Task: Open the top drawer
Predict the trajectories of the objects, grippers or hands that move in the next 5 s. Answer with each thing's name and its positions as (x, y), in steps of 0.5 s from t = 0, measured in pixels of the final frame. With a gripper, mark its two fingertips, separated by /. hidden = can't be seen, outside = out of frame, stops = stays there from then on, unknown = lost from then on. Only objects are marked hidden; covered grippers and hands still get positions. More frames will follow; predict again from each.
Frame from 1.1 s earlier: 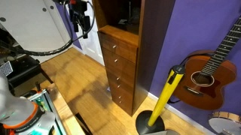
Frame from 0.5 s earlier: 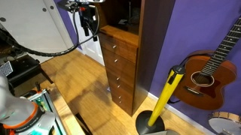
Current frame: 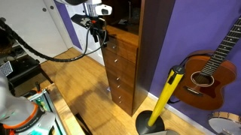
wooden drawer with silver knob: (117, 47) (117, 47) (117, 47) (117, 47) (117, 47) (117, 47) (116, 48) (114, 50) (112, 51) stops
gripper: (105, 47)/(97, 43) (112, 49)/(102, 45) (115, 47)/(106, 45) (116, 48)/(108, 46) (115, 49)/(112, 48) (114, 49)/(113, 49) (112, 51)/(110, 50) (106, 54)/(105, 54) (103, 56)/(102, 55) (101, 58)/(100, 57) (94, 72)/(90, 69)

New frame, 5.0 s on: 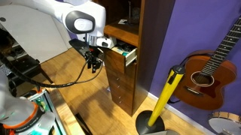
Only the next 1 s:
gripper: (94, 72)/(90, 69) (91, 74)/(84, 67) (87, 62)/(81, 54)

